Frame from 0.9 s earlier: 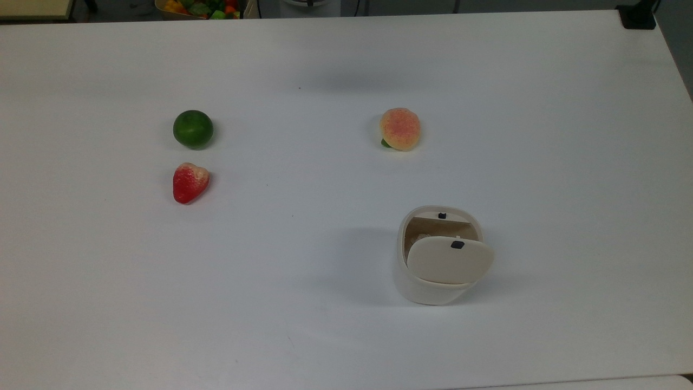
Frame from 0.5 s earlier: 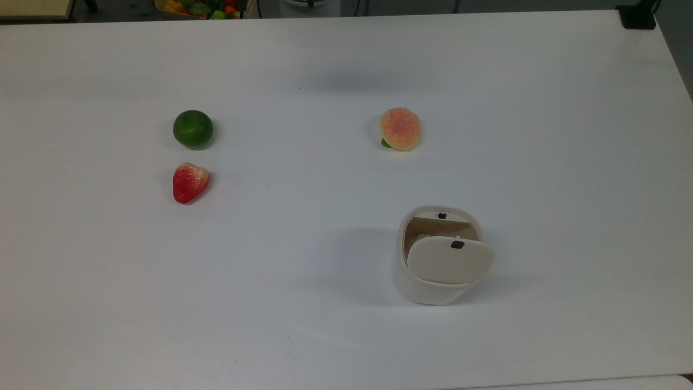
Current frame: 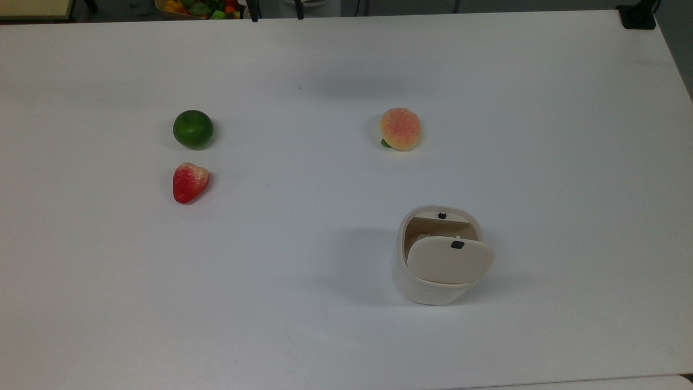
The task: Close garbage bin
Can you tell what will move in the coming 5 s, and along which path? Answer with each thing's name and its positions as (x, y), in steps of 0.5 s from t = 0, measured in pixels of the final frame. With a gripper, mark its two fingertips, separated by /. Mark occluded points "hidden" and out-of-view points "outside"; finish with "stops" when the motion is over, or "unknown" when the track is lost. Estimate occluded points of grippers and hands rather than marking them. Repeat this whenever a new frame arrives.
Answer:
gripper: (258, 20)/(299, 18) (292, 51)/(292, 51) (318, 83)/(318, 83) (361, 115)/(362, 115) (398, 180)/(399, 180) (416, 227)/(417, 227) (432, 246)/(433, 246) (430, 250)/(430, 250) (439, 245)/(440, 245) (451, 233)/(452, 233) (454, 230)/(454, 230)

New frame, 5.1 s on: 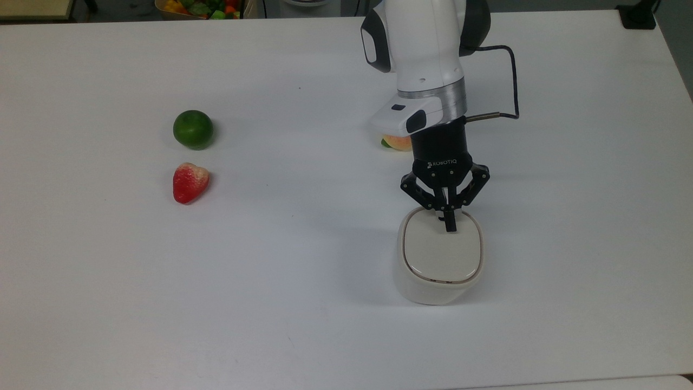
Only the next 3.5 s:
gripper: (452, 230)/(453, 230) (452, 230)/(452, 230) (450, 228)/(450, 228) (416, 185)/(422, 185) (348, 94)/(400, 99) outside/(347, 3) outside (249, 7)/(310, 3)

